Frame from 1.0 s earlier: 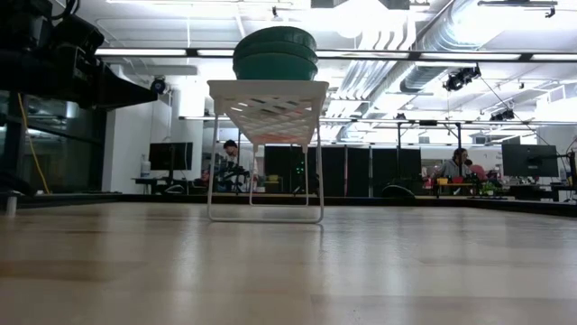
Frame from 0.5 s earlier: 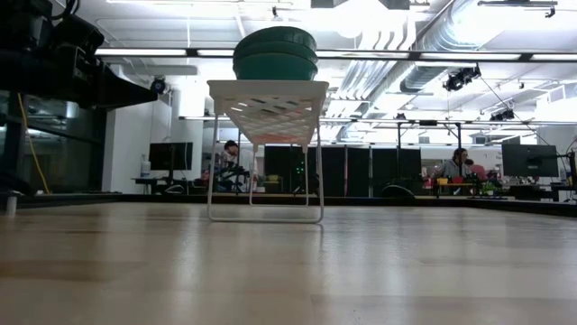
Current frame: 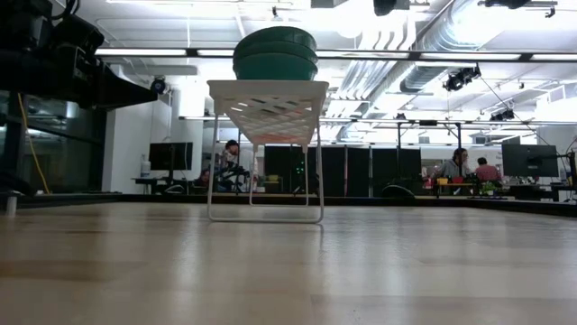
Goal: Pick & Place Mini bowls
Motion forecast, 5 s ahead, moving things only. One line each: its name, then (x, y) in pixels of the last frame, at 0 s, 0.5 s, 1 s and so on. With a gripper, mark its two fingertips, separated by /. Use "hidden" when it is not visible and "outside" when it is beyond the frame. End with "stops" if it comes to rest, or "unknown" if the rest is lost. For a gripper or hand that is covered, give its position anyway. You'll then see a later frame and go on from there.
robot's right gripper: outside (302, 10)/(302, 10) (296, 29)/(296, 29) (297, 36)/(297, 36) (287, 28)/(287, 28) (275, 36)/(275, 36) (248, 47)/(248, 47) (249, 55)/(249, 55) (259, 36)/(259, 36) (342, 28)/(342, 28) (391, 53)/(391, 53)

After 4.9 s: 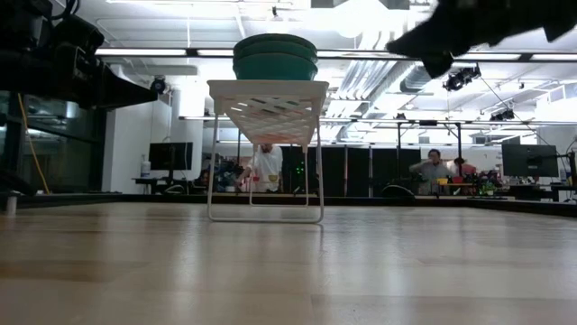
robot's right gripper: (386, 45)/(386, 45) (410, 72)/(410, 72) (421, 79)/(421, 79) (419, 81)/(419, 81) (420, 65)/(420, 65) (442, 77)/(442, 77) (450, 114)/(450, 114) (443, 118)/(443, 118) (441, 115)/(441, 115) (434, 101)/(434, 101) (434, 101)/(434, 101)

